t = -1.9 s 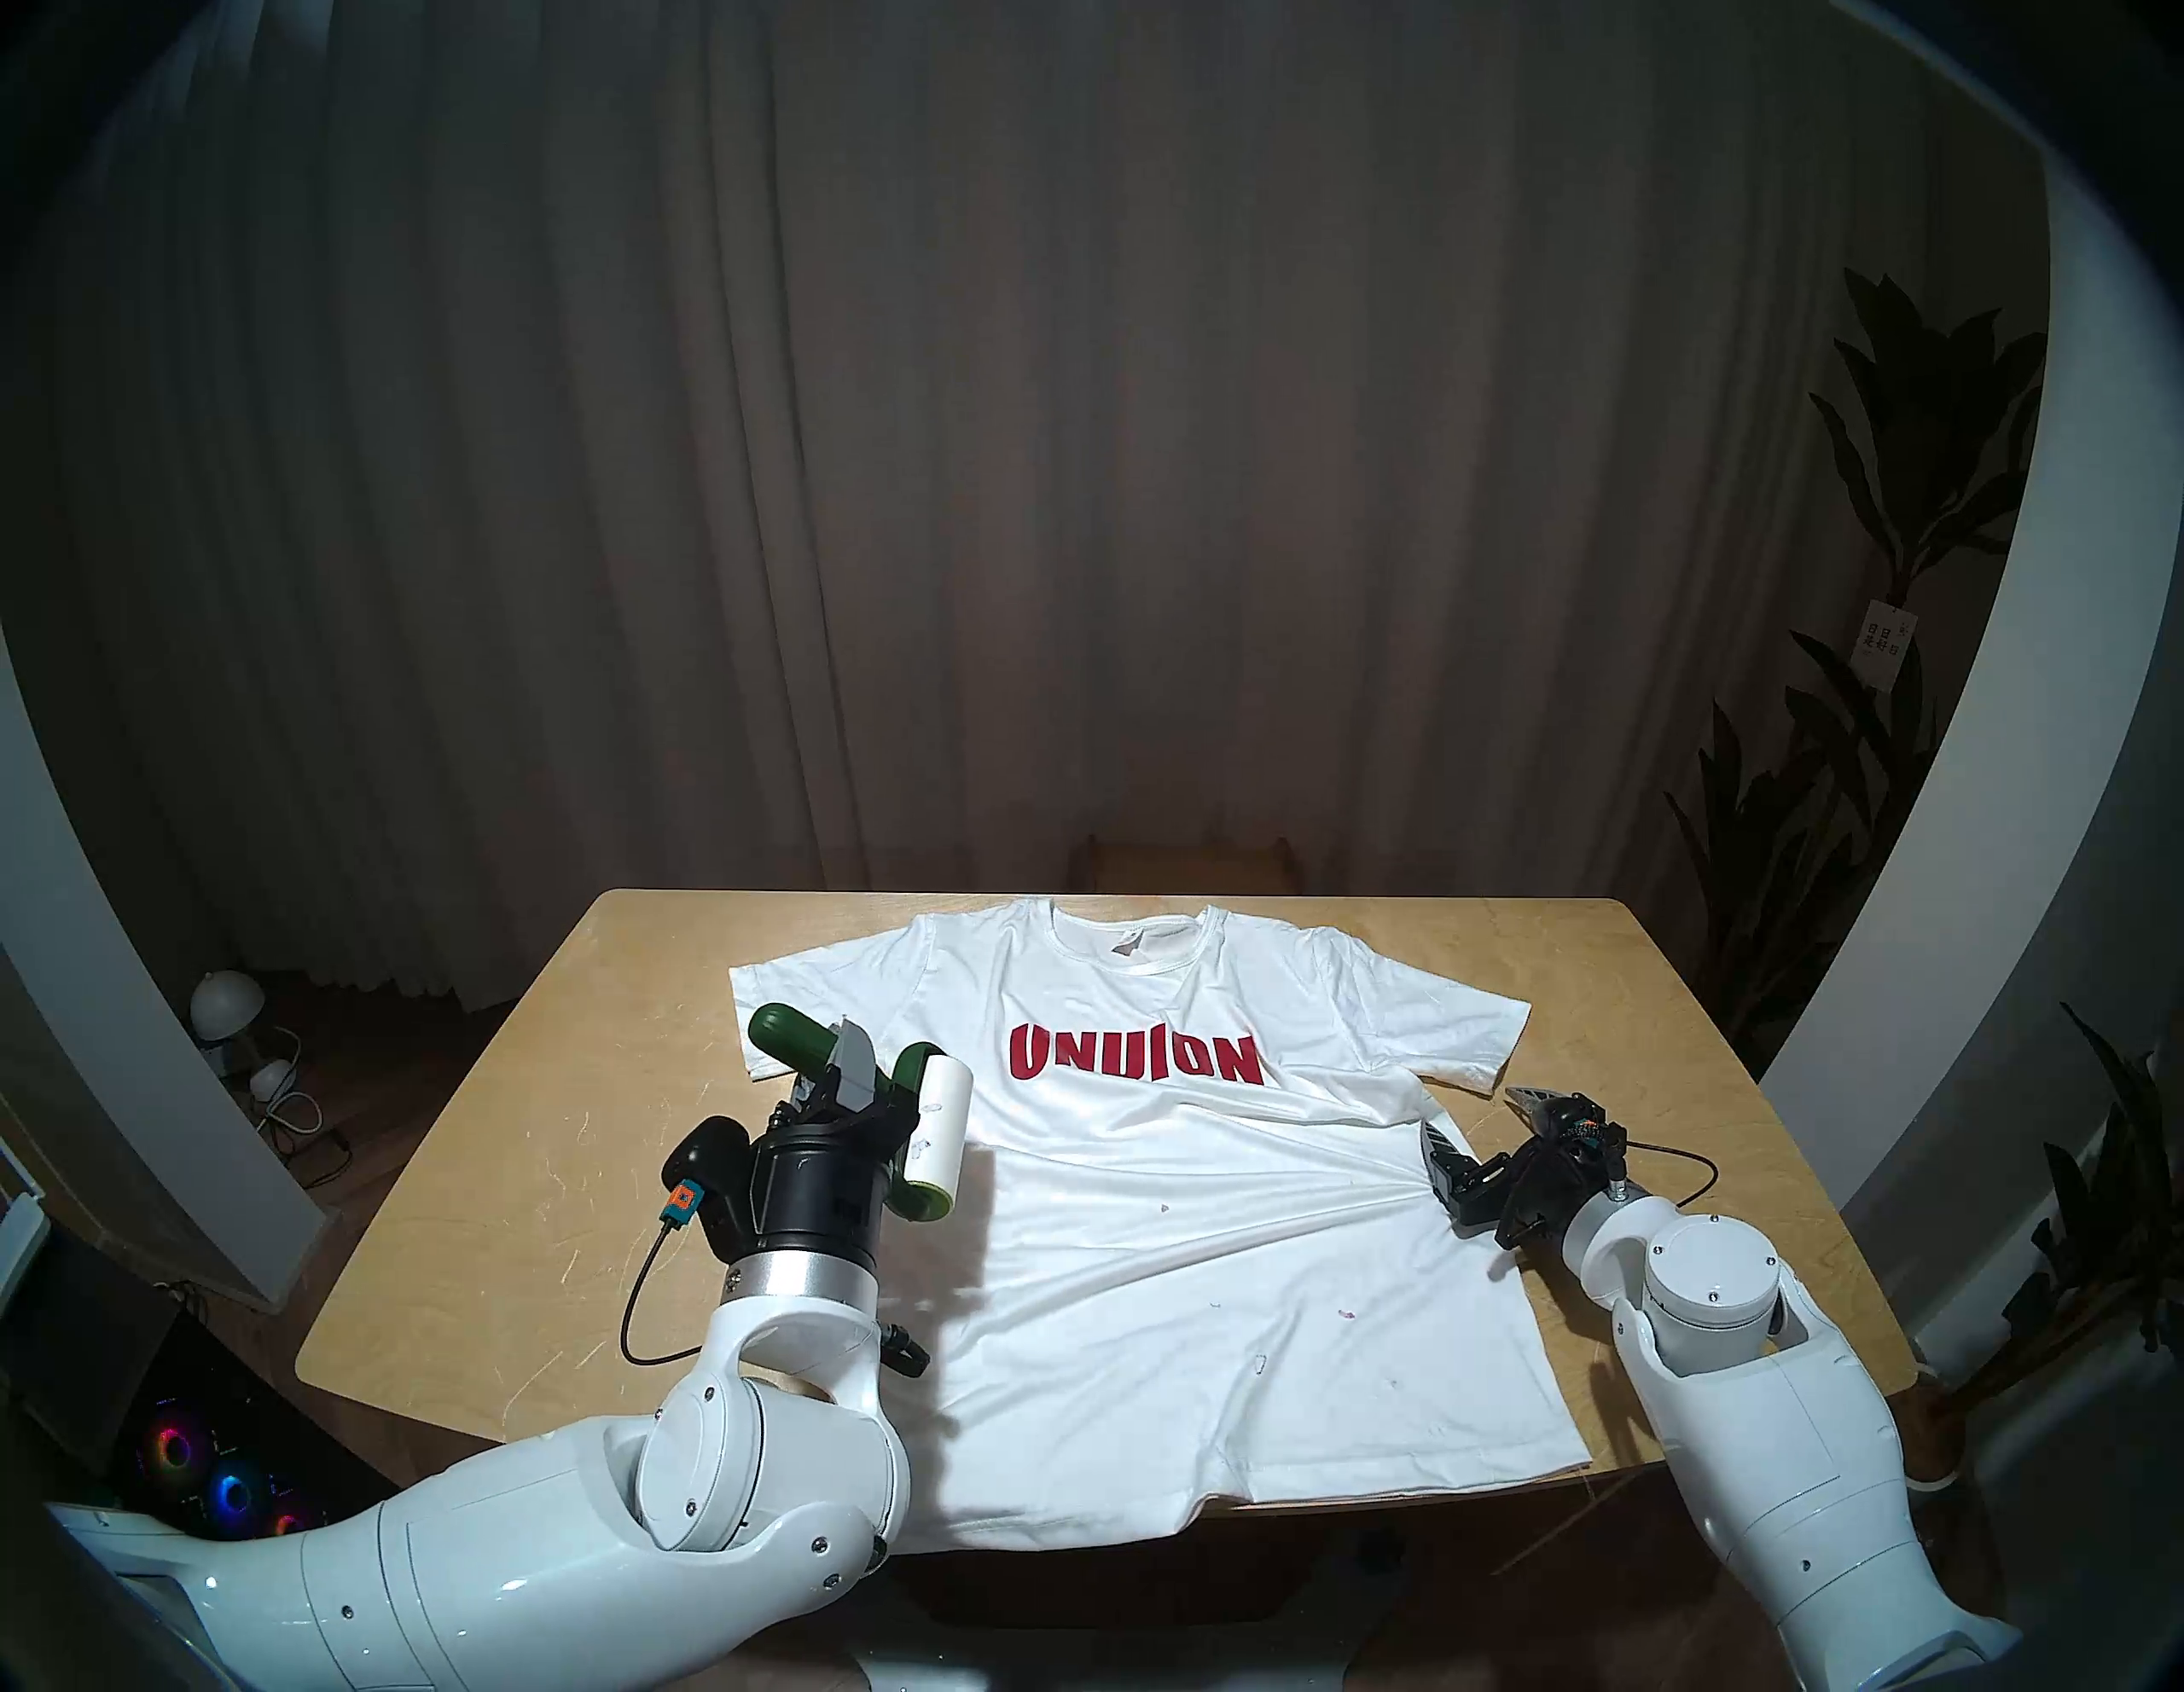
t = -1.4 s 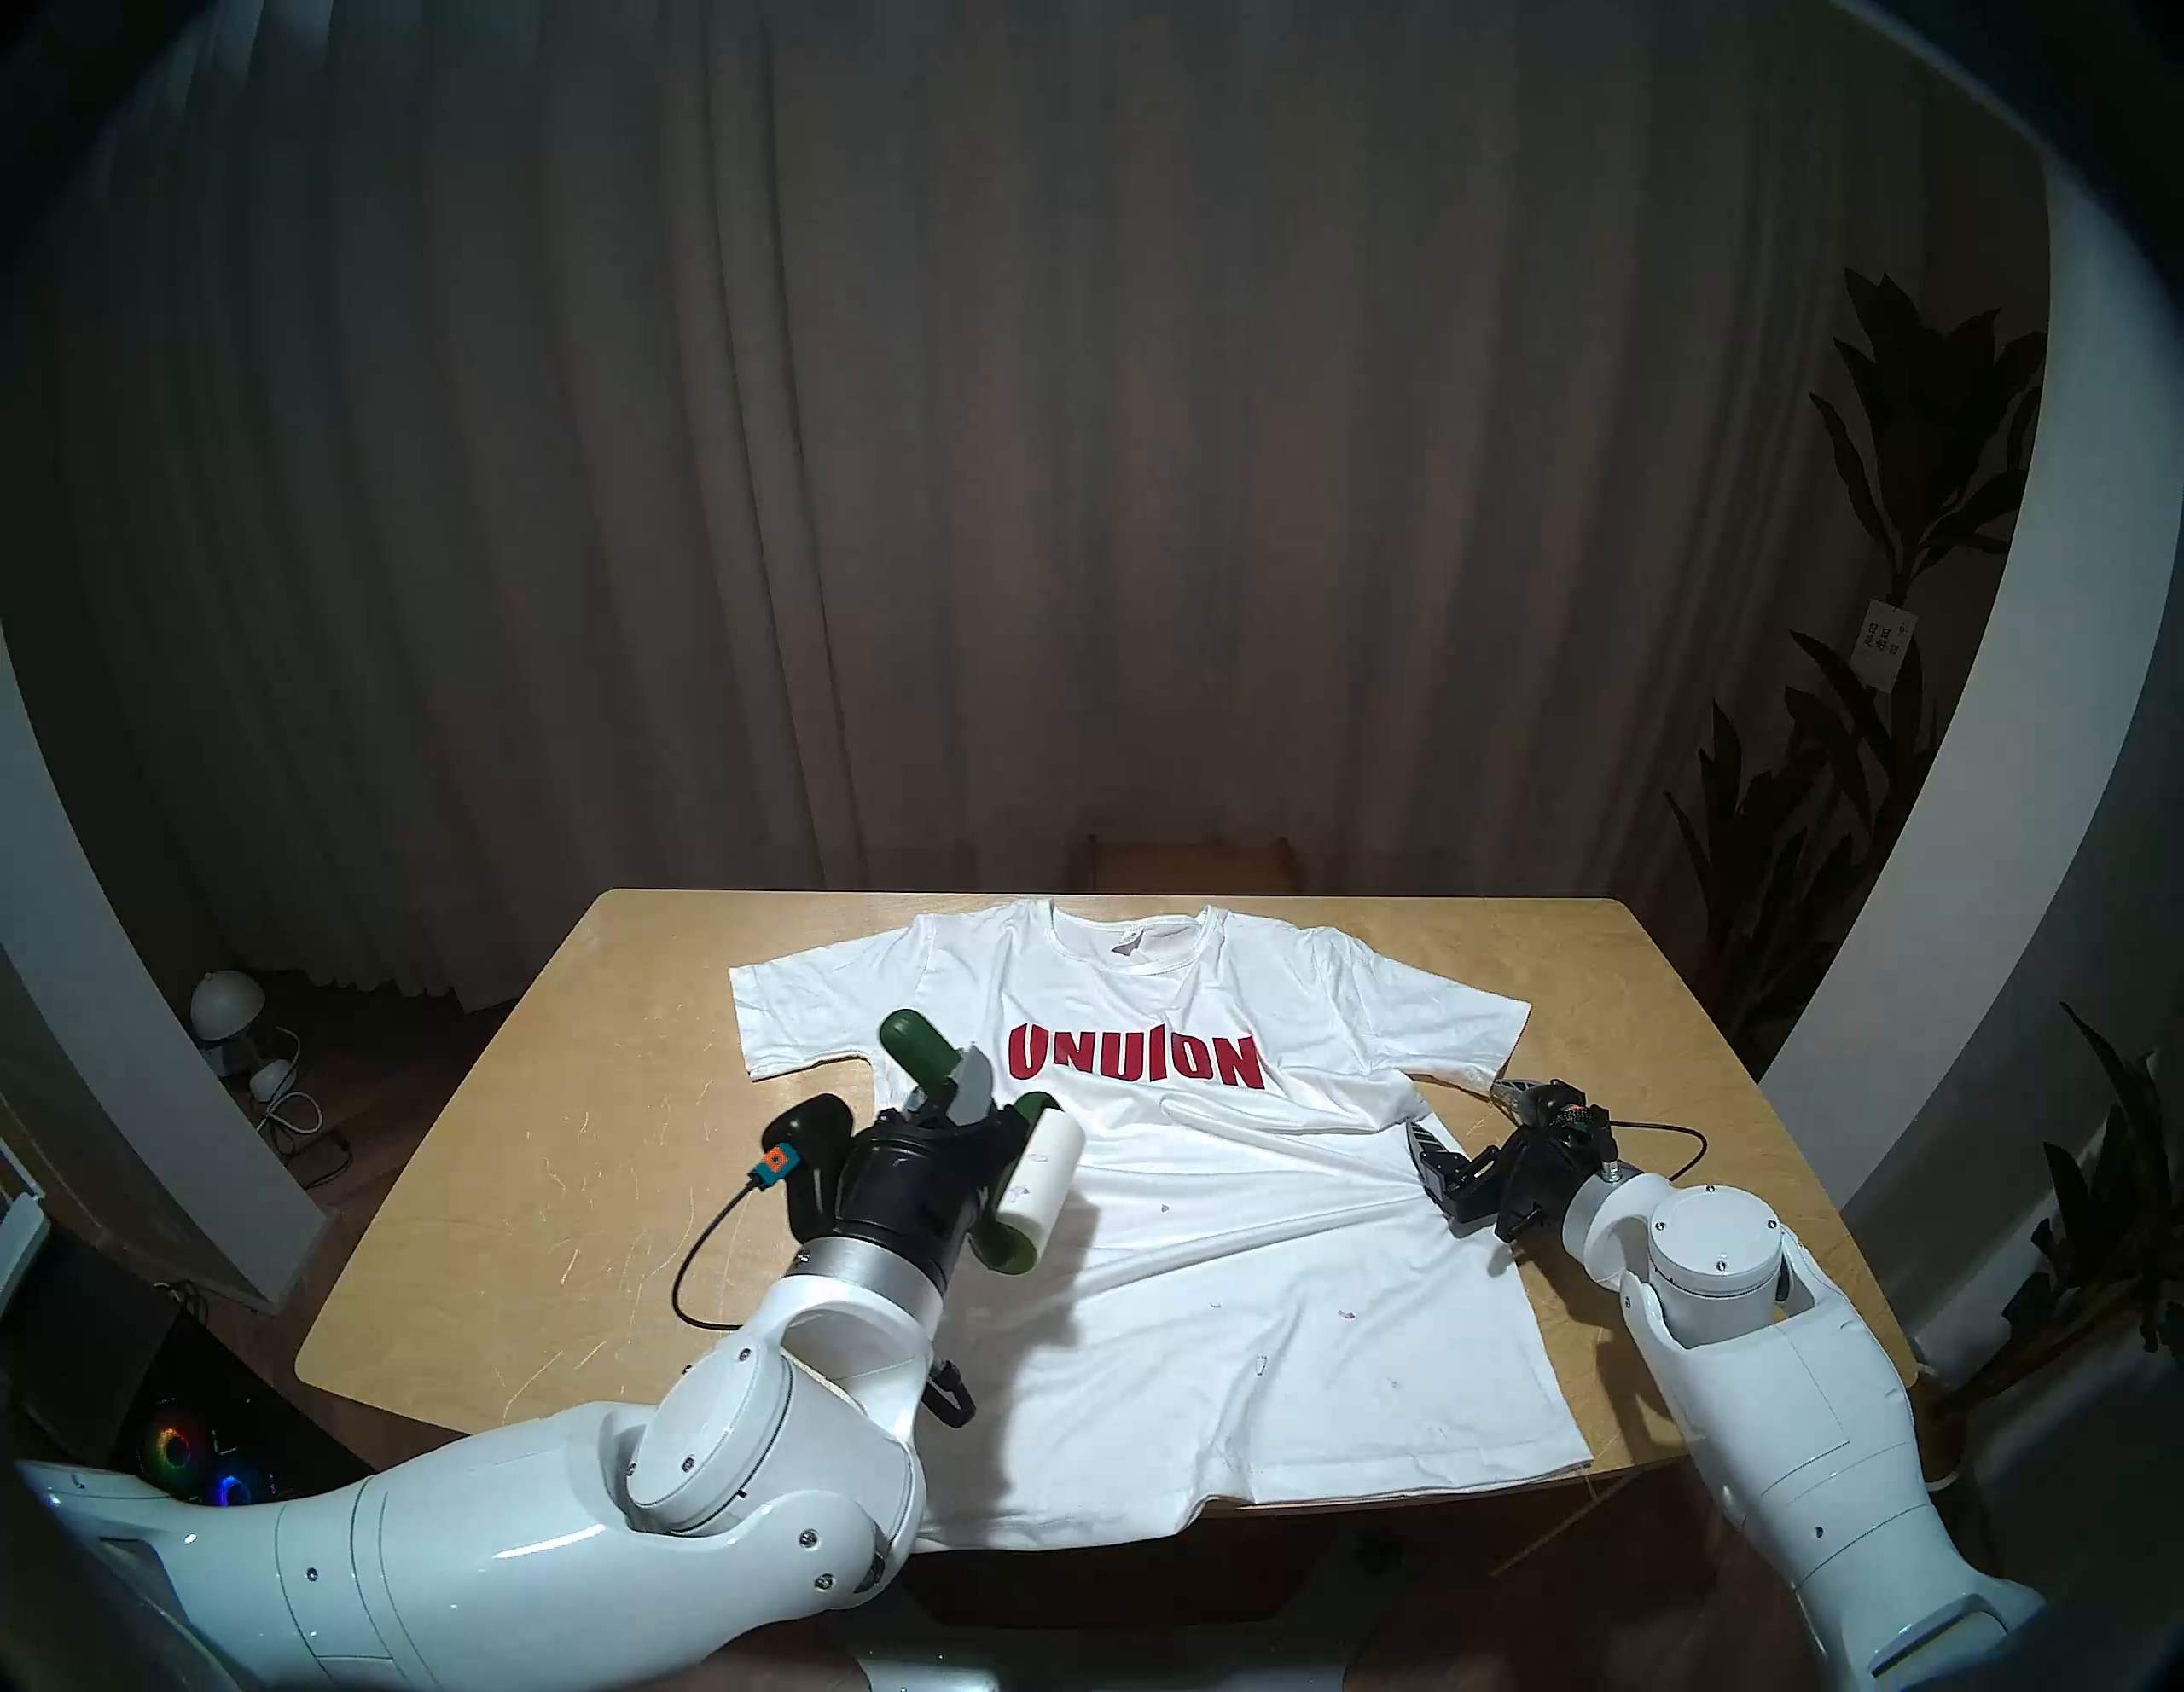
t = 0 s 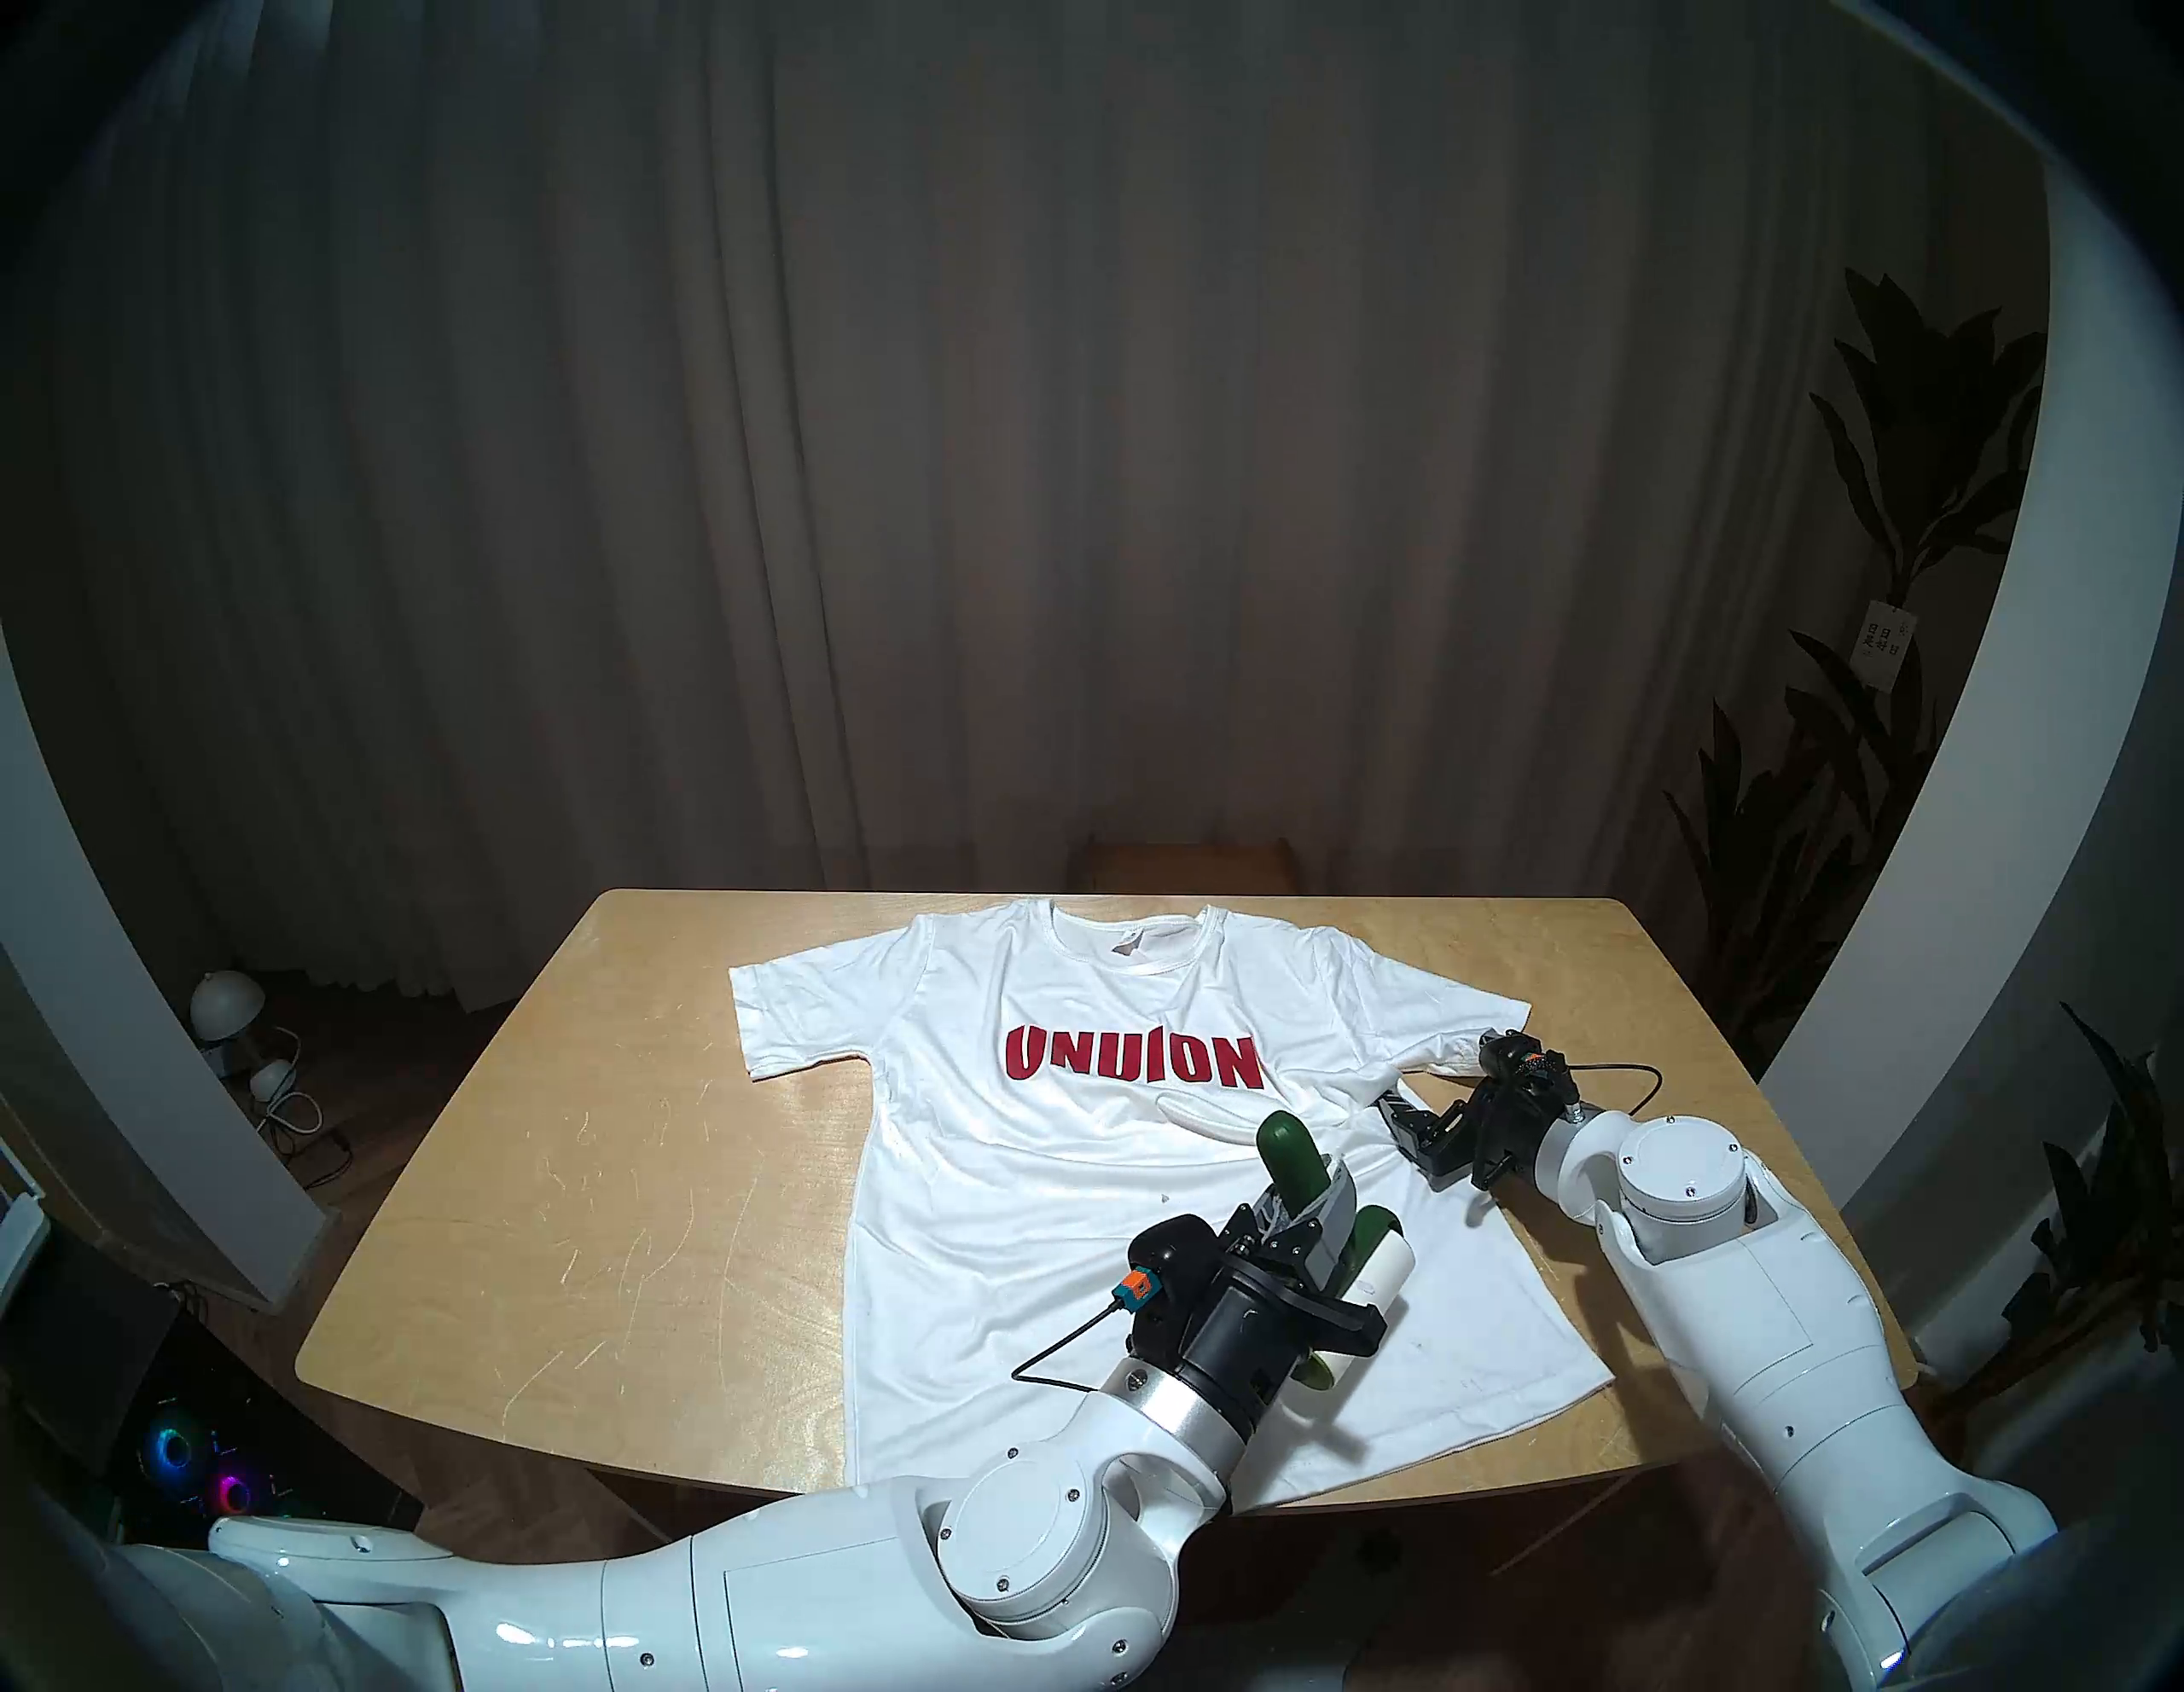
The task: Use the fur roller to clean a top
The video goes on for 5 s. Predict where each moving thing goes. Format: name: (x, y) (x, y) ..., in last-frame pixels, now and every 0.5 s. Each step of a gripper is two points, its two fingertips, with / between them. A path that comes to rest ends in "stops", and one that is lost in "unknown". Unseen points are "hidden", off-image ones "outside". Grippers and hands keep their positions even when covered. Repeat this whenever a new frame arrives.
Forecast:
green and white lint roller: (1334, 1242) (1378, 1271) (1383, 1277) (1384, 1276) (1386, 1268) (1380, 1263) (1261, 1202) (1128, 1193) (1063, 1206) (1017, 1218) (983, 1216)
white T-shirt with red lettering: (1157, 1197) (1157, 1197) (1157, 1197) (1157, 1197) (1157, 1197) (1157, 1197) (1135, 1189) (1108, 1182) stops
robot's left gripper: (1333, 1167)/(1347, 1169) (1383, 1206)/(1397, 1209) (1387, 1199)/(1400, 1202) (1382, 1208)/(1395, 1210) (1375, 1200)/(1388, 1201) (1360, 1191)/(1374, 1190) (1256, 1128)/(1268, 1124) (1088, 1111)/(1098, 1105) (1038, 1138)/(1048, 1131) (991, 1153)/(1002, 1147) (957, 1135)/(967, 1130)

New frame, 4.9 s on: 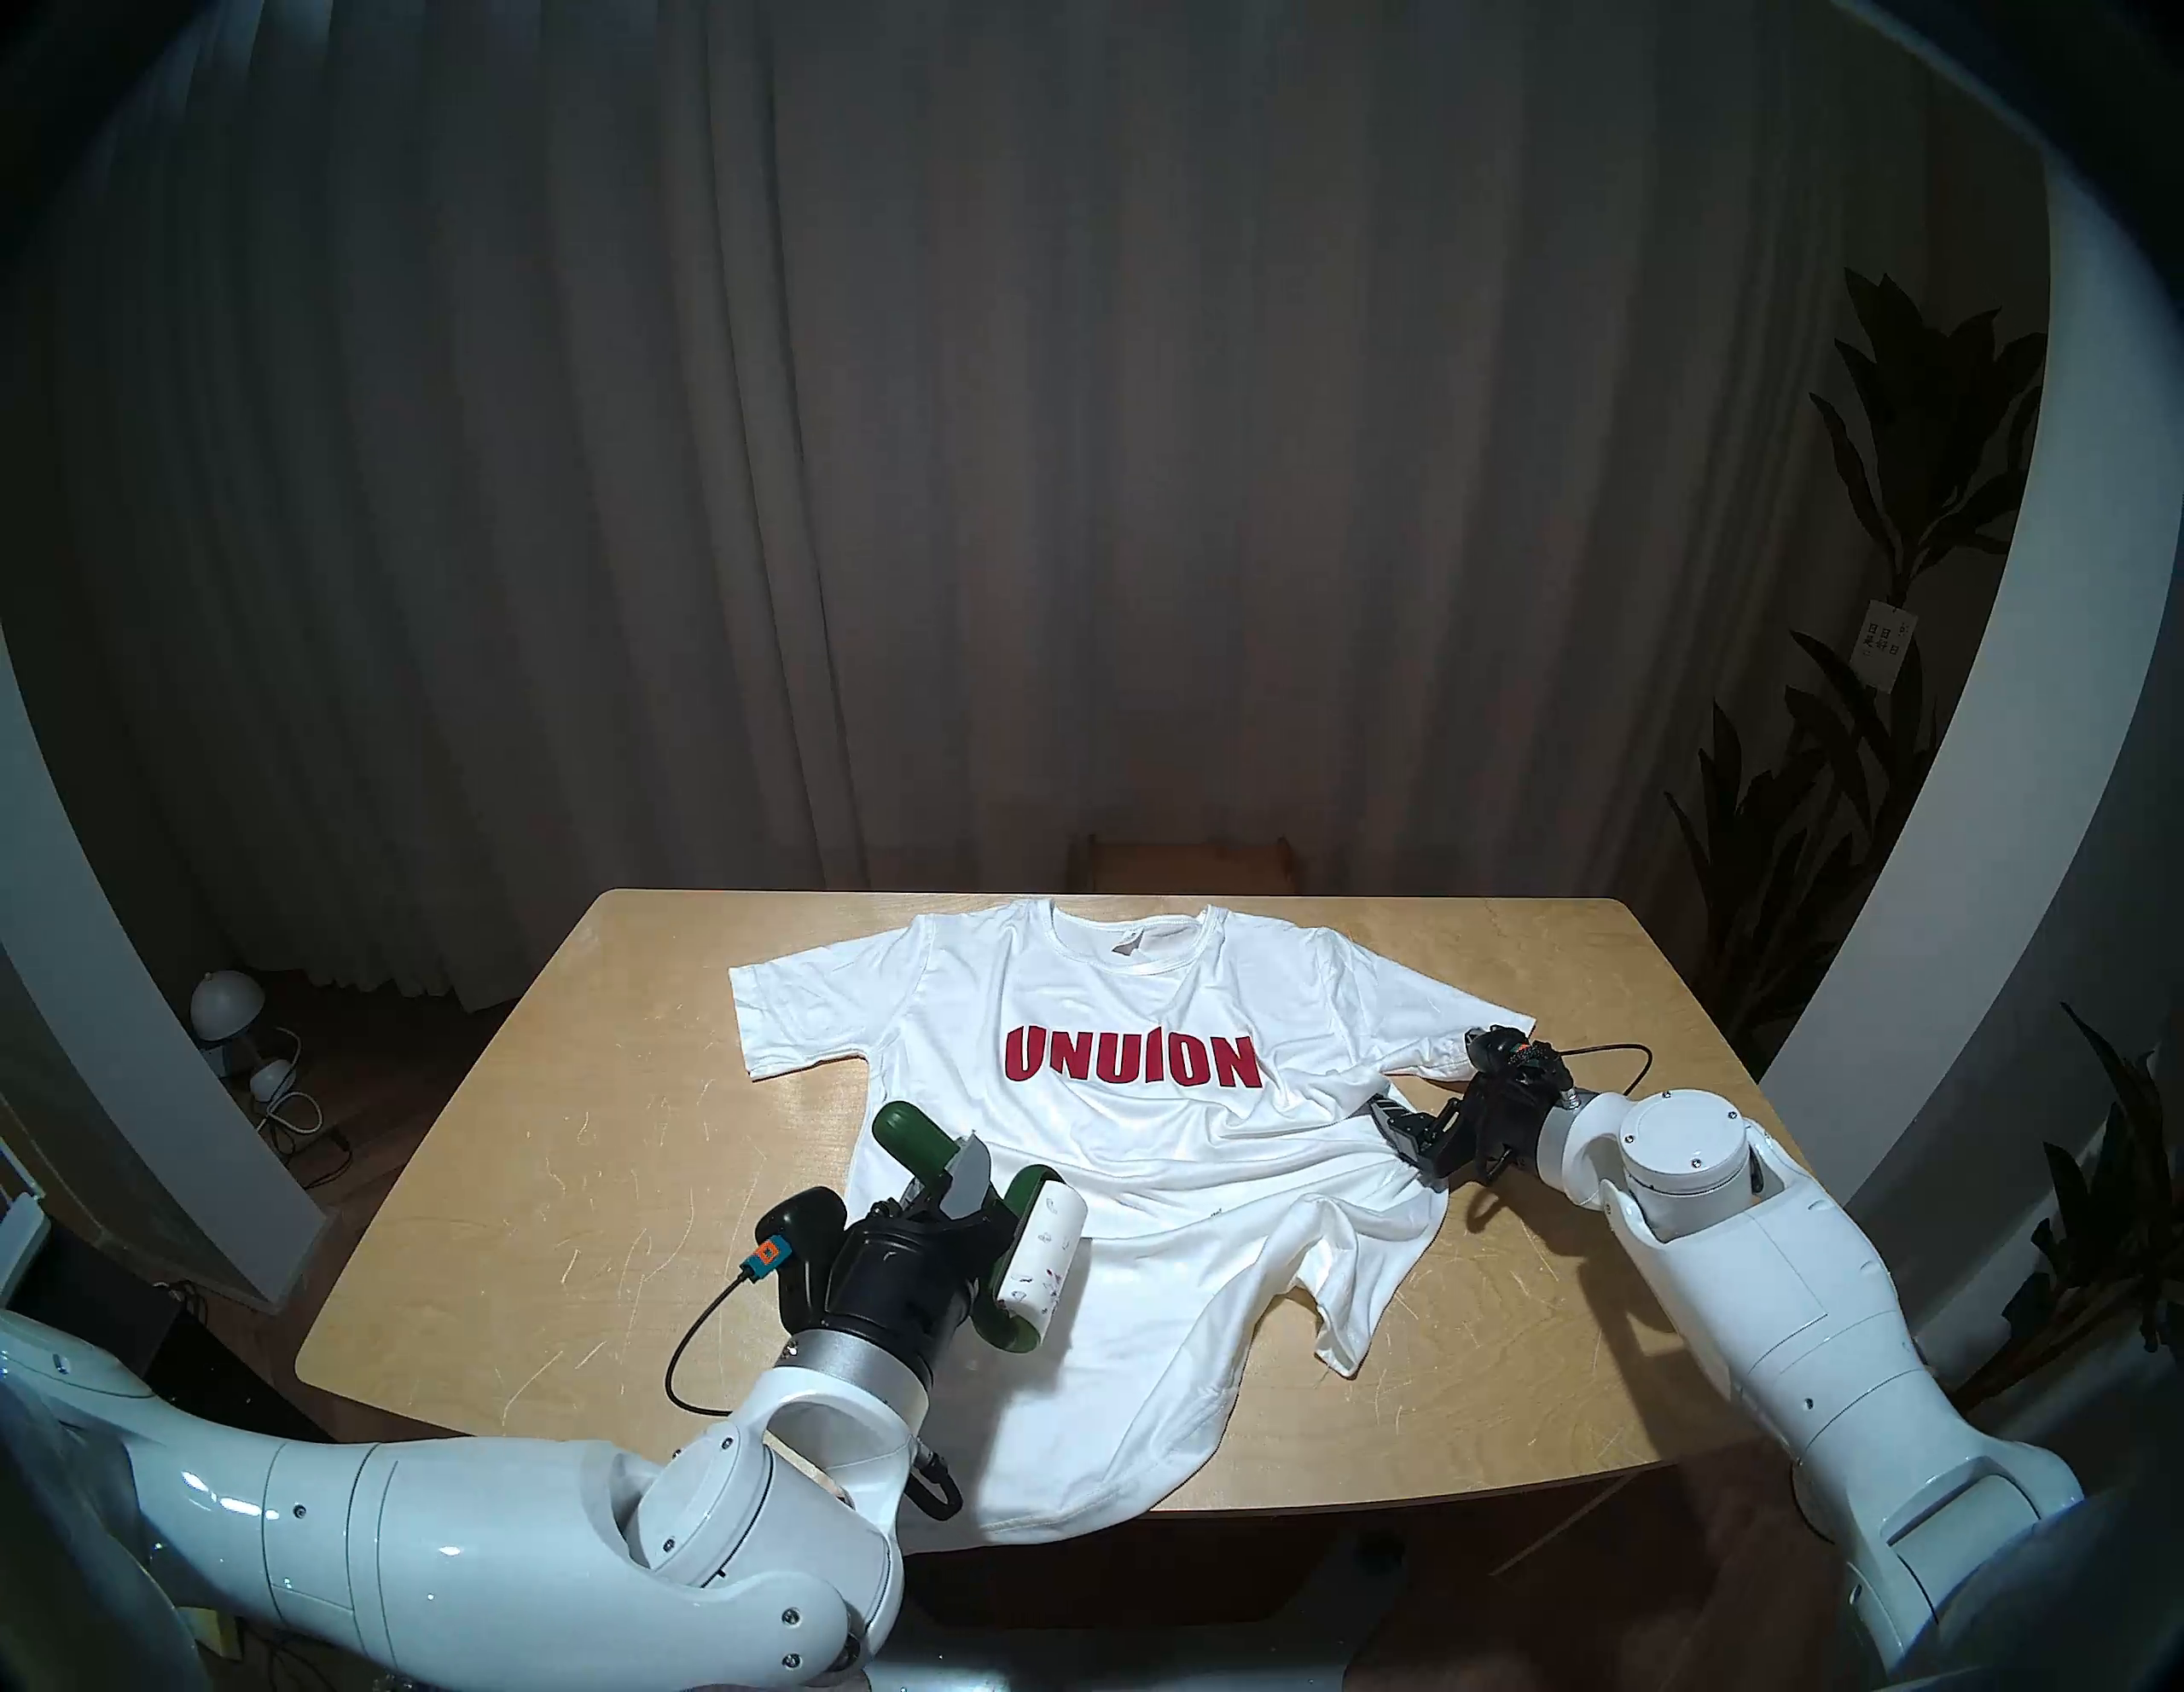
green and white lint roller: (990, 1218) (959, 1208) (920, 1227) (880, 1221) (837, 1178) (828, 1140) (955, 1138) (1058, 1173) (1112, 1173) (1125, 1163) (1118, 1105)
robot's left gripper: (968, 1146)/(978, 1141) (942, 1136)/(953, 1131) (912, 1158)/(923, 1154) (864, 1163)/(874, 1159) (810, 1137)/(820, 1133) (796, 1055)/(805, 1050) (969, 1072)/(978, 1070) (1074, 1106)/(1084, 1107) (1135, 1111)/(1144, 1114) (1144, 1100)/(1154, 1102) (1137, 1037)/(1146, 1038)
robot's right gripper: (1425, 1046)/(1366, 1098) (1422, 1076)/(1376, 1133) (1443, 1082)/(1402, 1143) (1487, 1082)/(1454, 1150) (1510, 1075)/(1477, 1143) (1433, 1023)/(1392, 1083) (1406, 1055)/(1364, 1116) (1384, 1111)/(1342, 1173) (1364, 1160)/(1333, 1231) (1419, 1158)/(1398, 1237) (1416, 1127)/(1410, 1219)

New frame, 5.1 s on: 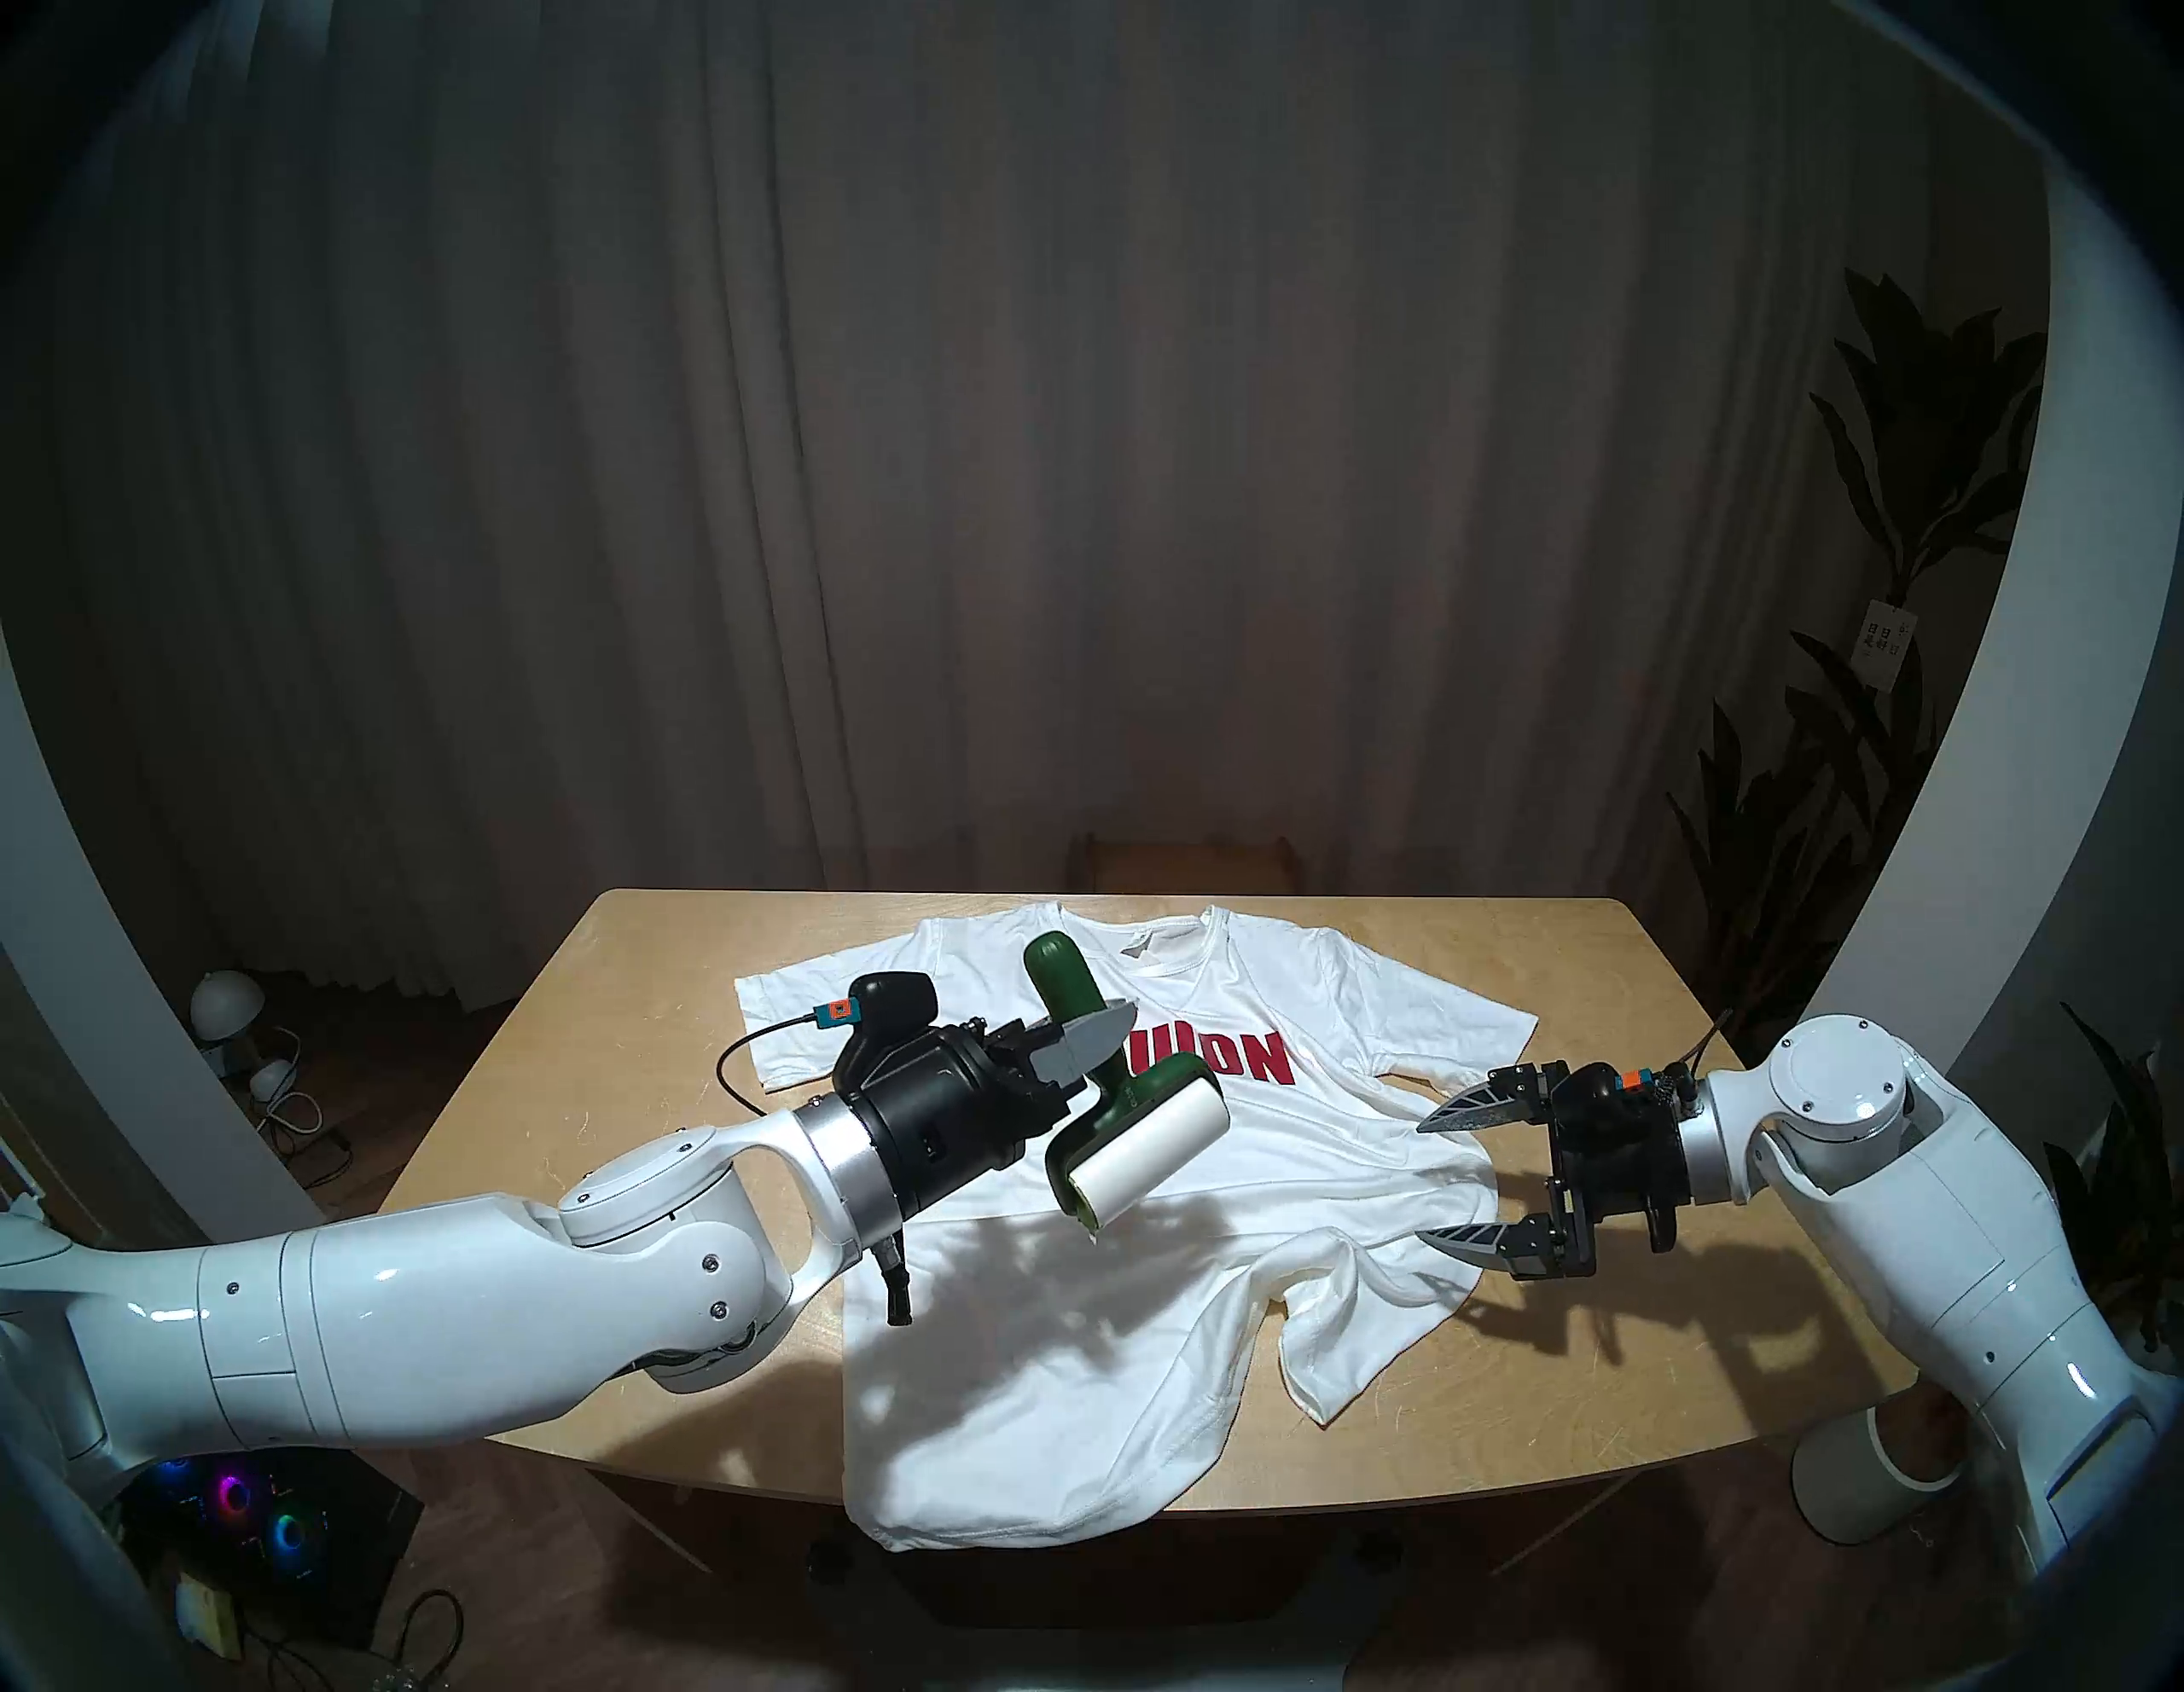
green and white lint roller: (1116, 1092) (1056, 1058) (1020, 1051) (1010, 1047) (1006, 1051) (995, 1058) (986, 1062) (981, 1064) (976, 1064) stops
robot's left gripper: (1126, 1010)/(1135, 1011) (1046, 977)/(1055, 977) (1012, 972)/(1022, 972) (1002, 970)/(1013, 970) (1001, 970)/(1011, 969) (984, 980)/(995, 979) (980, 989)/(990, 988) (976, 987)/(985, 986) (954, 990)/(963, 988) stops
robot's right gripper: (1418, 1134)/(1418, 1233) (1409, 1184)/(1410, 1297) (1343, 1212)/(1335, 1325) (1417, 1237)/(1419, 1353) (1404, 1218)/(1400, 1334) (1350, 1238)/(1345, 1356) (1404, 1241)/(1409, 1360) (1363, 1216)/(1355, 1334) (1365, 1243)/(1372, 1363) (1425, 1254)/(1447, 1373) (1511, 1258)/(1542, 1374)

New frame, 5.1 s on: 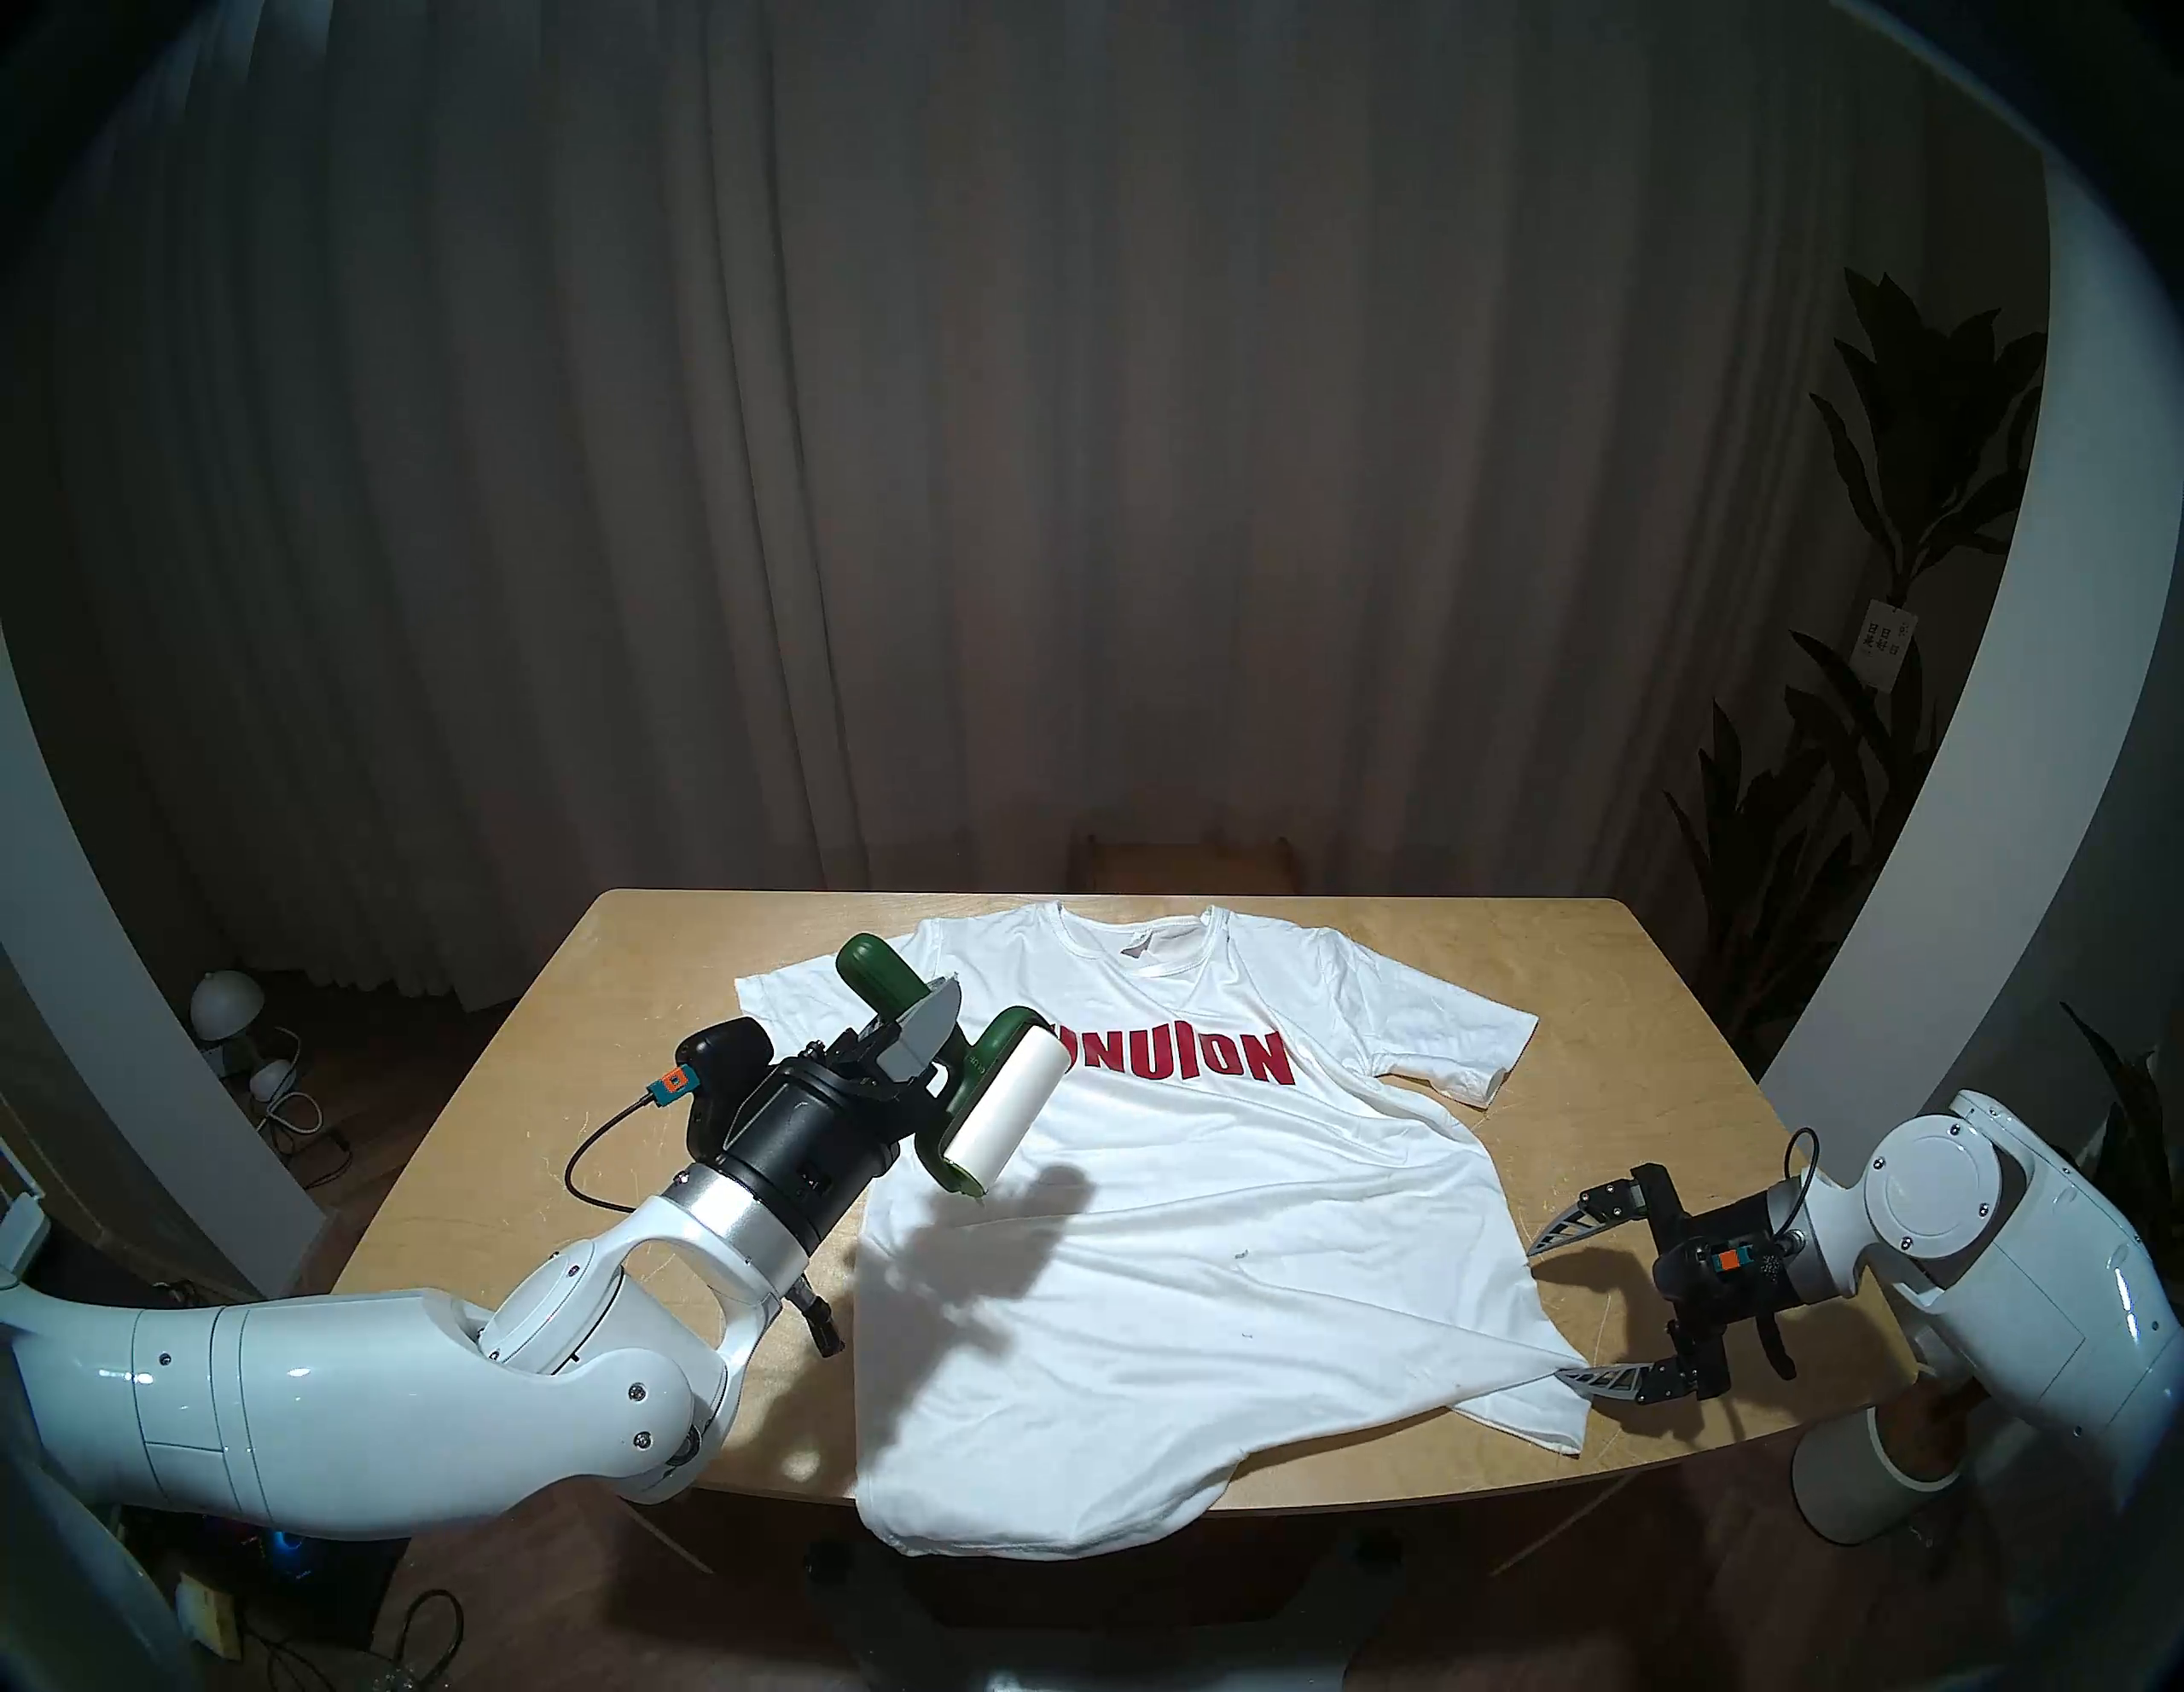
green and white lint roller: (962, 1064) (990, 1070) (1017, 1076) (1044, 1081) (1059, 1085) (1077, 1110) (1107, 1135) (1152, 1158) (1181, 1172) (1198, 1181) (1215, 1190)
robot's left gripper: (948, 988)/(958, 986) (949, 993)/(958, 990) (993, 1003)/(1003, 1000) (1036, 1009)/(1047, 1006) (1049, 999)/(1059, 996) (1071, 1057)/(1082, 1056) (1101, 1051)/(1113, 1050) (1151, 1082)/(1163, 1082) (1191, 1111)/(1204, 1111) (1185, 1116)/(1199, 1116) (1214, 1122)/(1228, 1122)
robot's right gripper: (1527, 1257)/(1559, 1372) (1518, 1235)/(1539, 1350) (1486, 1126)/(1485, 1238) (1549, 1168)/(1564, 1284) (1641, 1100)/(1647, 1214) (1563, 1077)/(1532, 1176) (1457, 1092)/(1419, 1184) (1451, 1126)/(1414, 1220) (1451, 1145)/(1419, 1241) (1442, 1135)/(1412, 1232) (1437, 1134)/(1410, 1231)

